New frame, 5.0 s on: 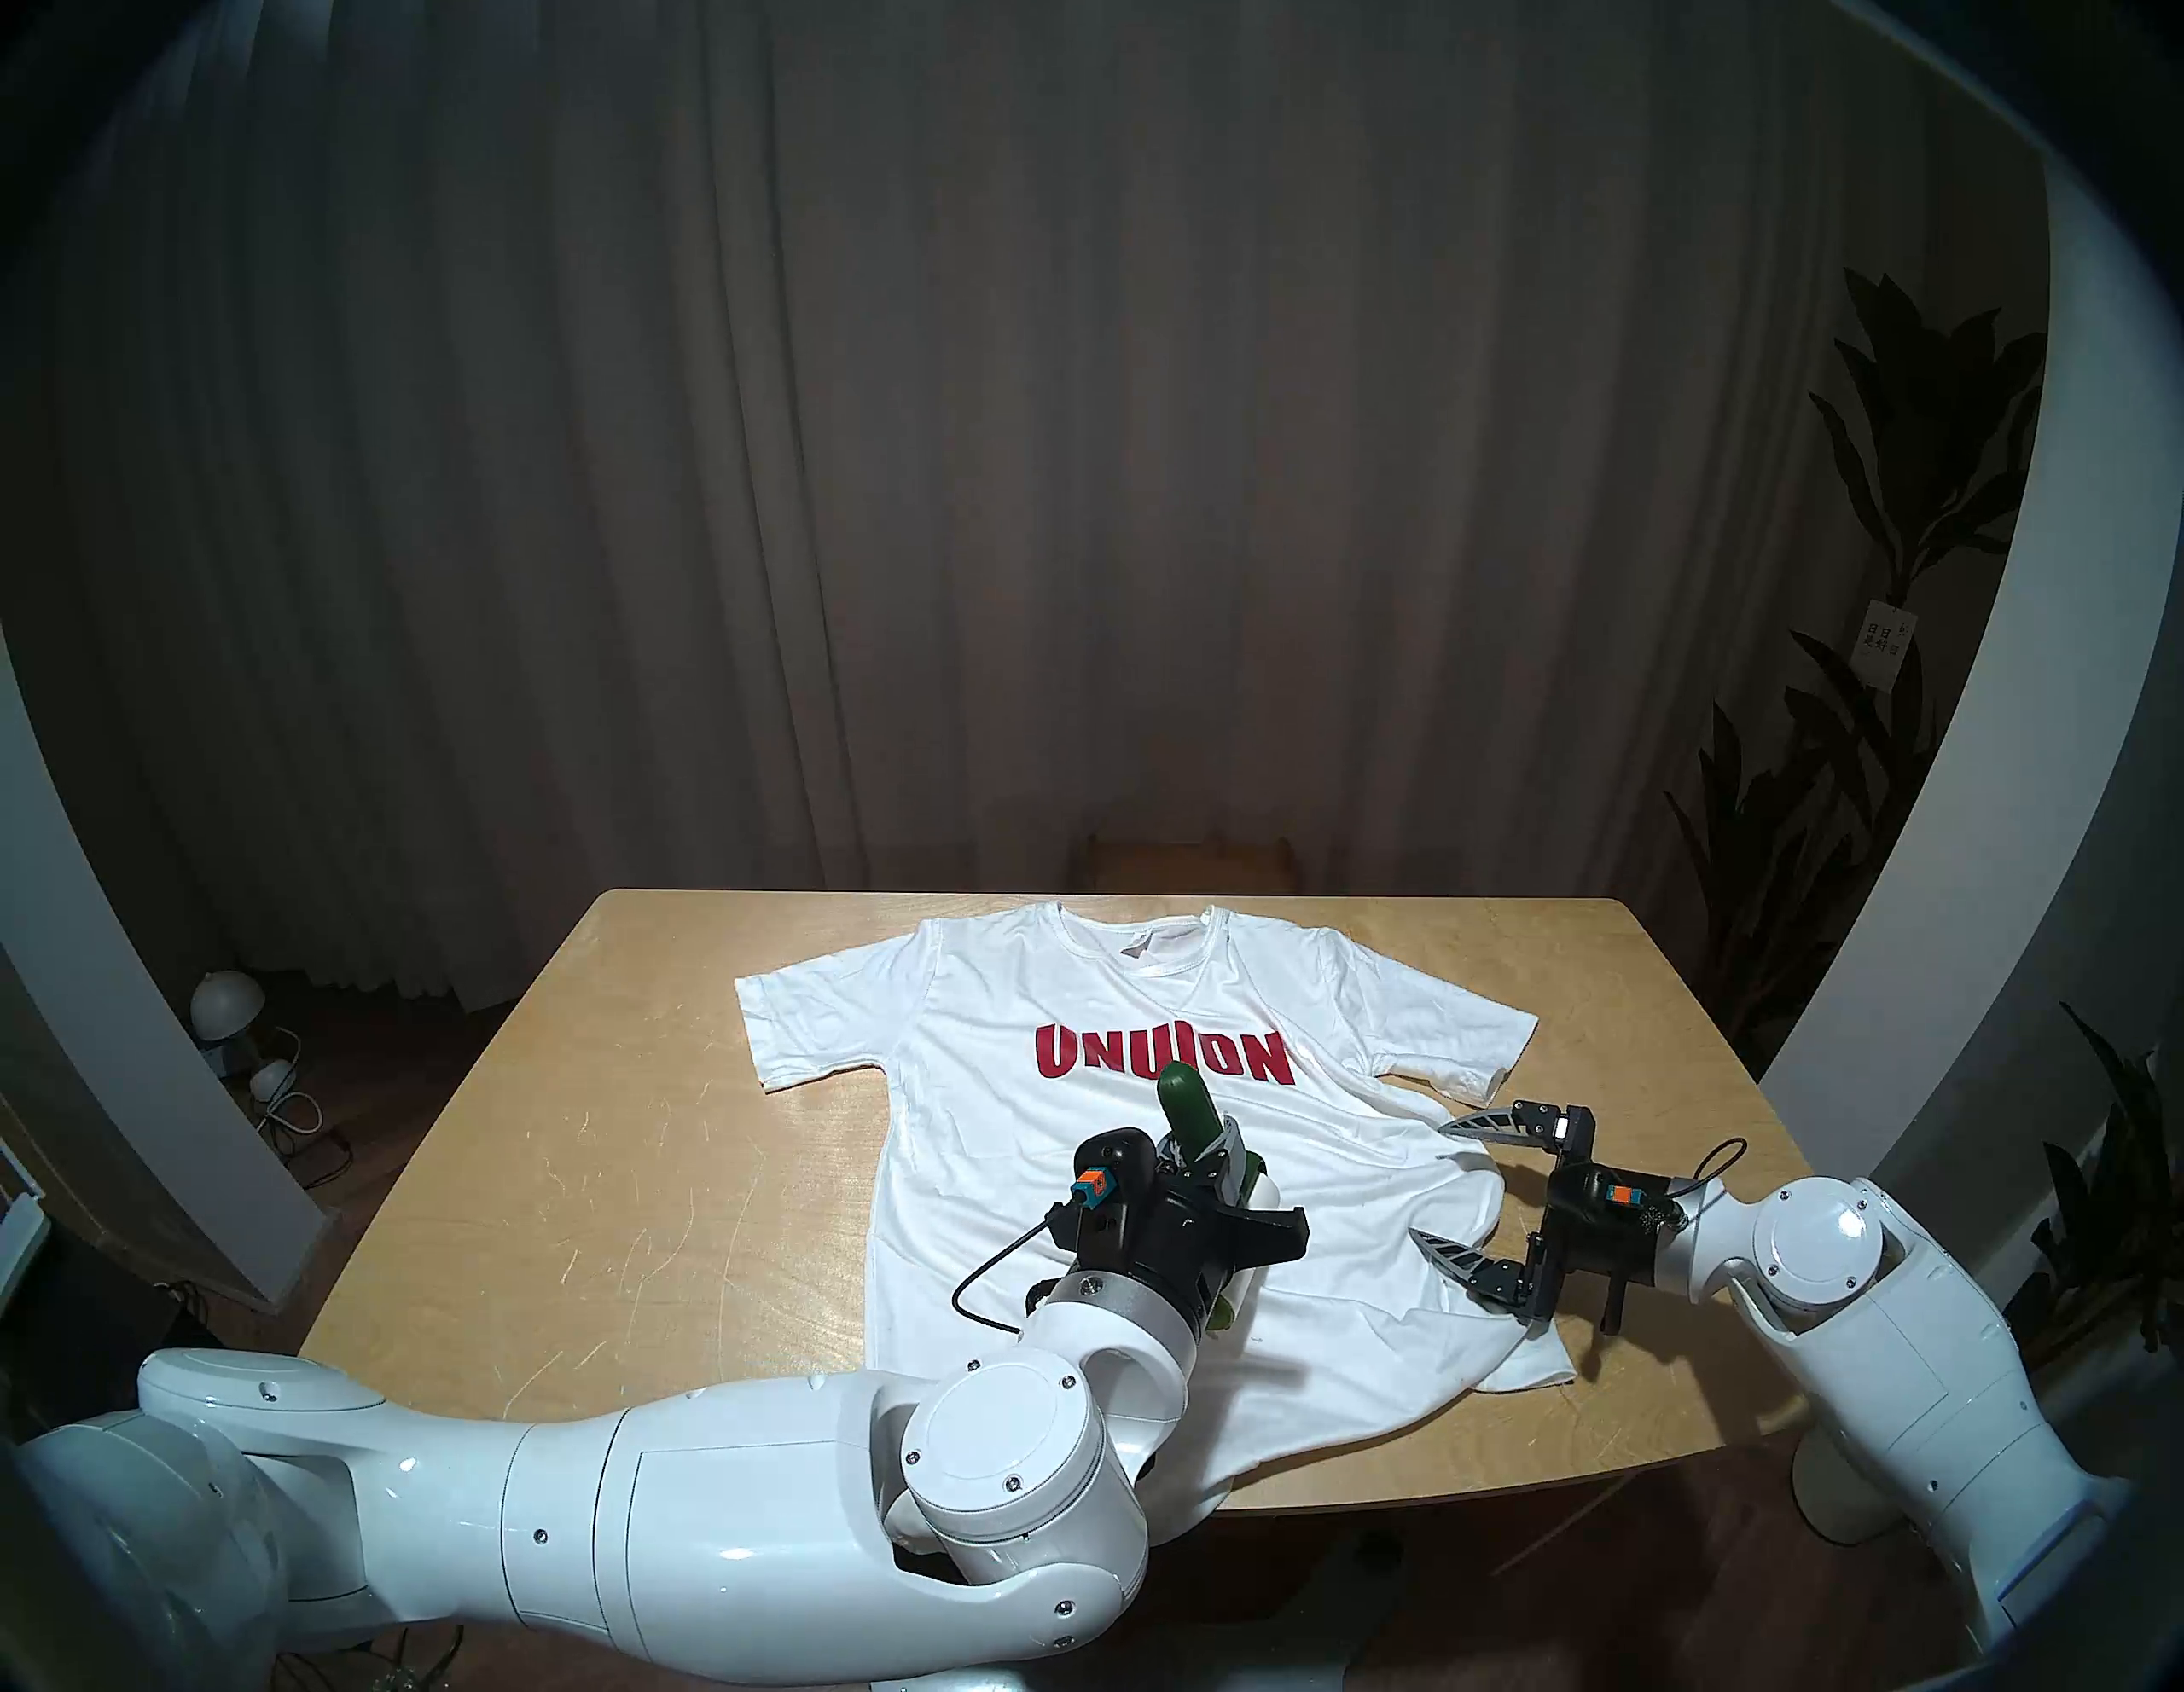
green and white lint roller: (1215, 1190) (1238, 1195) (1246, 1201) (1246, 1214) (1215, 1228) (1208, 1233) (1201, 1238) (1200, 1234) (1198, 1230) (1167, 1226) (1117, 1225)
robot's left gripper: (1214, 1122)/(1228, 1122) (1234, 1126)/(1248, 1126) (1238, 1116)/(1250, 1112) (1224, 1148)/(1236, 1143) (1185, 1168)/(1195, 1161) (1144, 1178)/(1153, 1170) (1165, 1170)/(1176, 1165) (1191, 1163)/(1201, 1158) (1178, 1173)/(1189, 1167) (1128, 1178)/(1140, 1170) (1085, 1181)/(1097, 1173)

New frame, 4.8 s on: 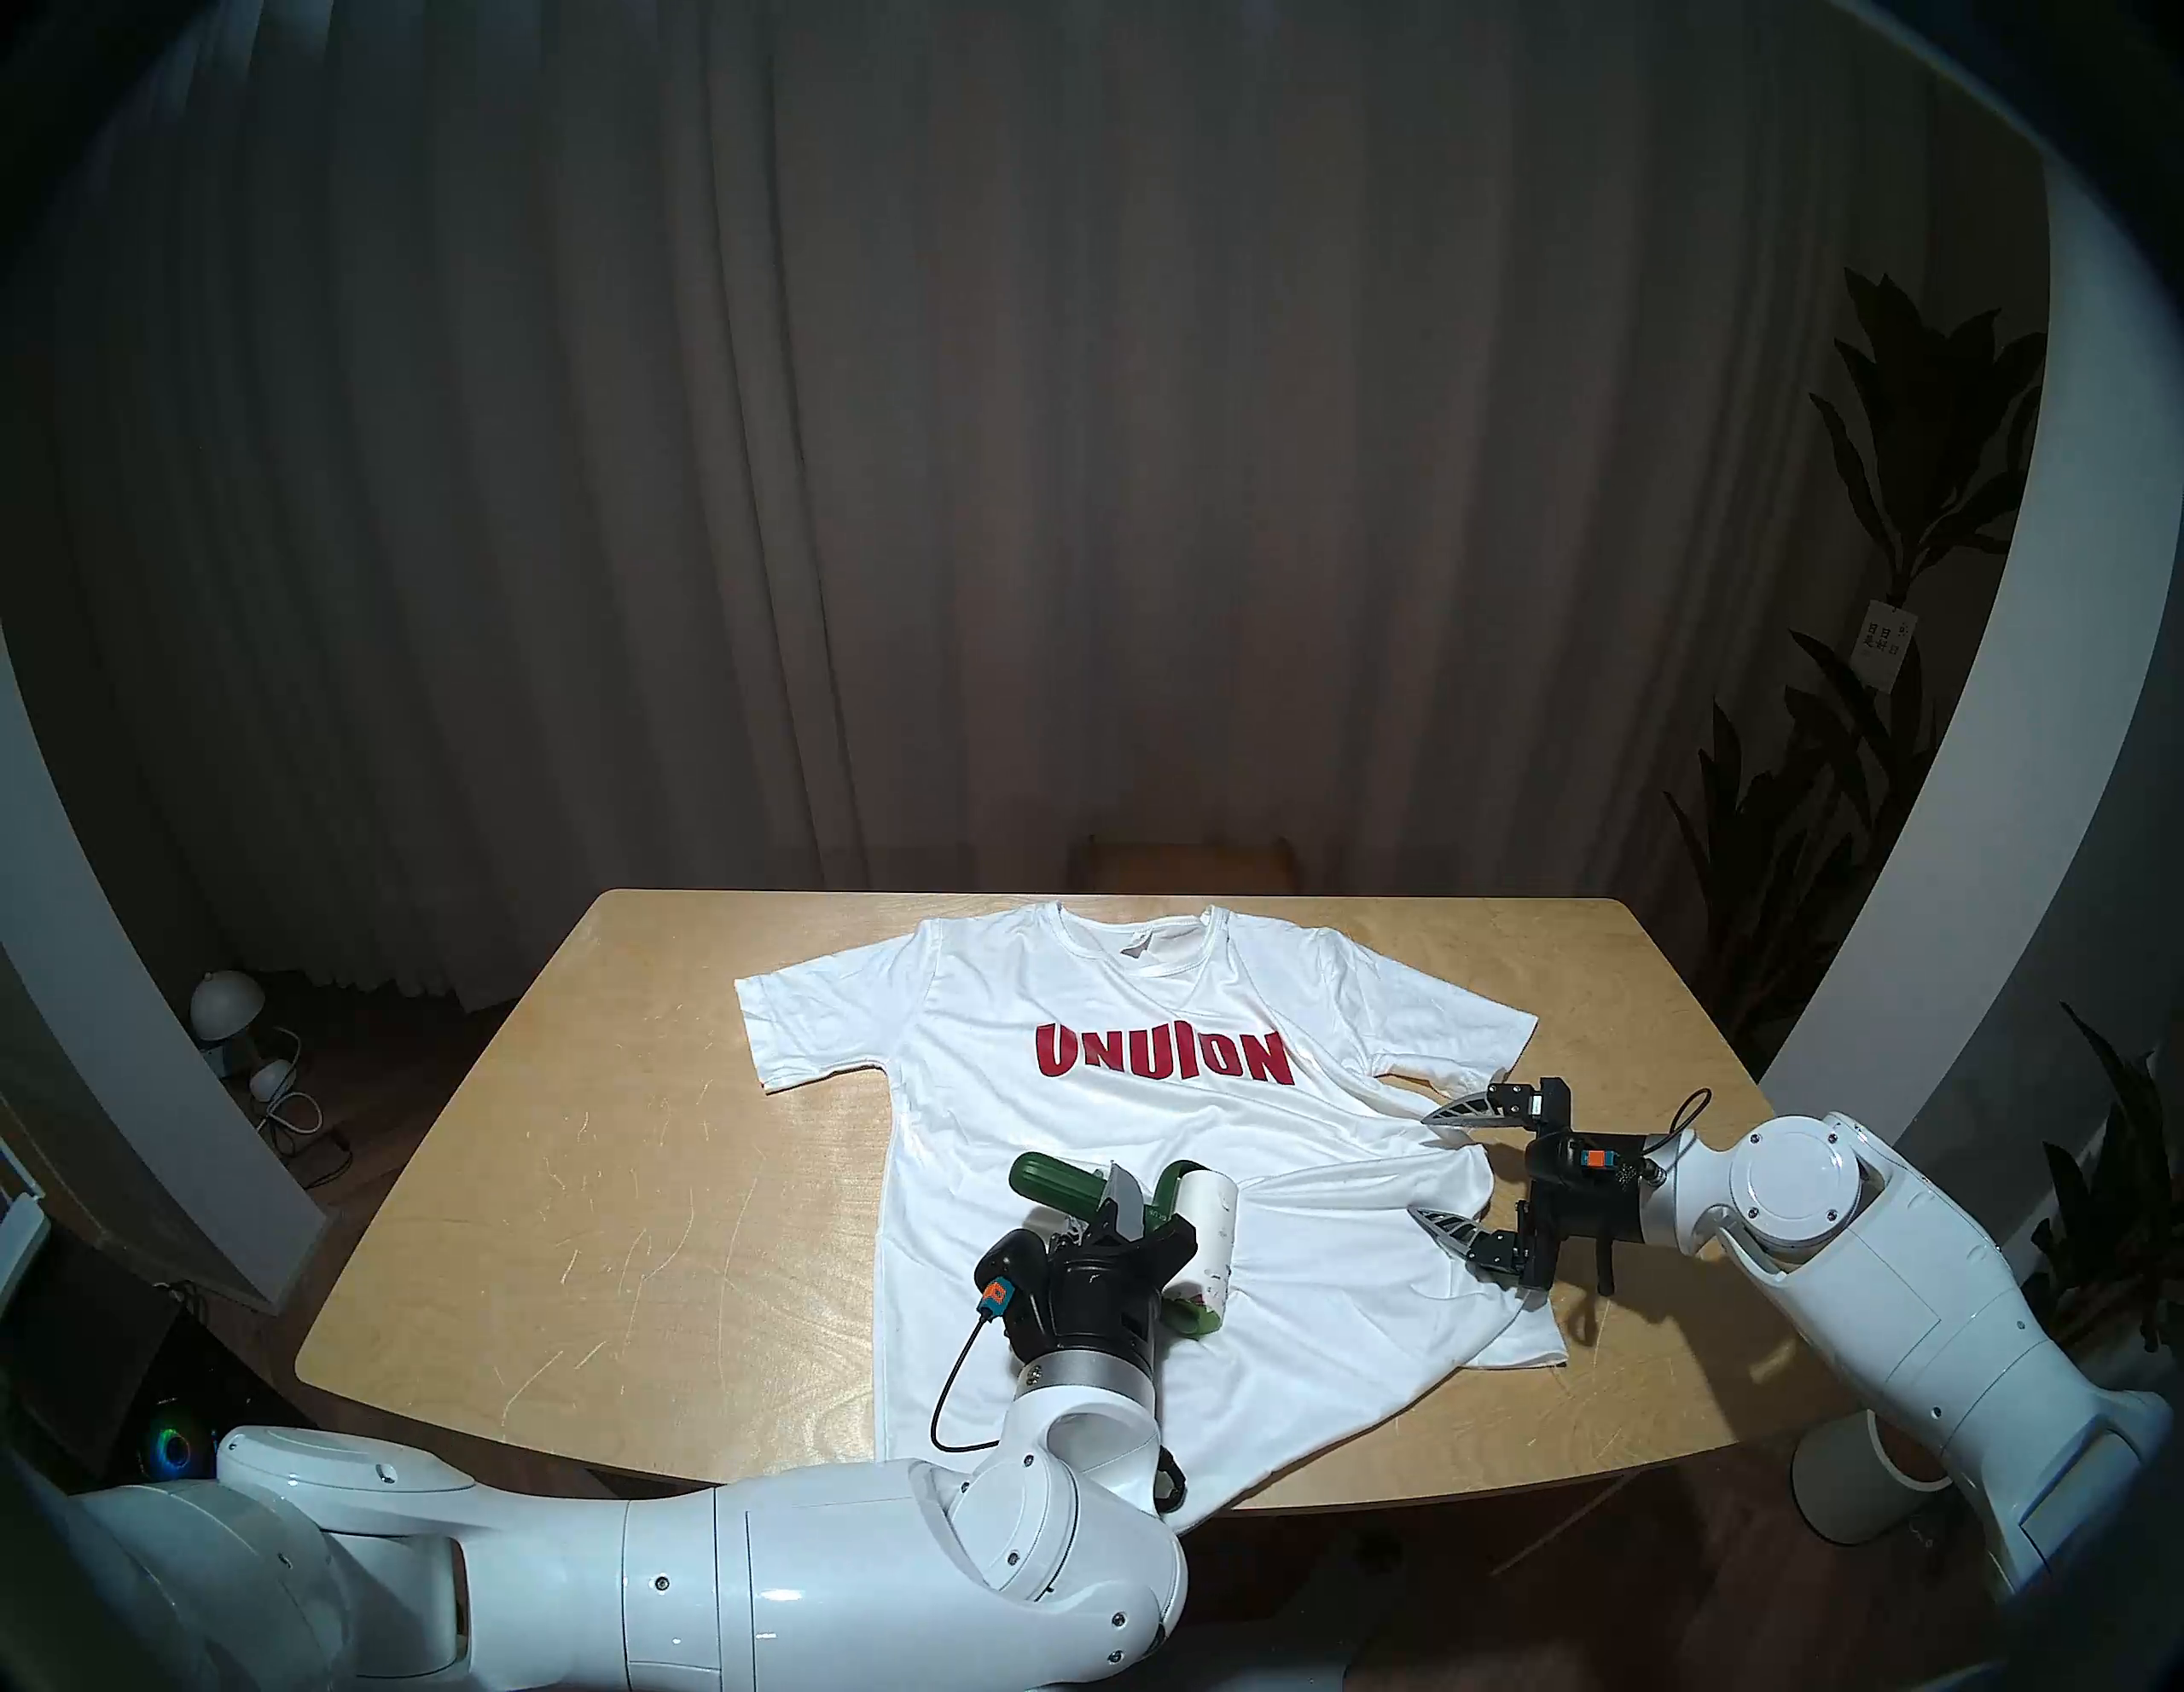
green and white lint roller: (1136, 1225) (1089, 1225) (1013, 1213) (938, 1202) (863, 1190) (805, 1187) (754, 1174) (705, 1163) (669, 1153) (652, 1108) (633, 1098)
robot's left gripper: (1107, 1179)/(1119, 1171) (1057, 1180)/(1069, 1173) (983, 1162)/(995, 1155) (910, 1152)/(922, 1144) (838, 1142)/(850, 1134) (784, 1137)/(795, 1129) (736, 1129)/(747, 1122) (688, 1117)/(696, 1111) (662, 1110)/(671, 1104) (651, 1052)/(661, 1048) (632, 1045)/(642, 1042)
robot's right gripper: (1421, 1128)/(1408, 1217) (1420, 1129)/(1408, 1218) (1416, 1123)/(1403, 1211) (1411, 1117)/(1397, 1203) (1406, 1112)/(1392, 1198) (1403, 1110)/(1388, 1195) (1403, 1108)/(1387, 1192) (1405, 1106)/(1387, 1190) (1408, 1104)/(1388, 1186) (1413, 1091)/(1384, 1170) (1402, 1114)/(1378, 1189)

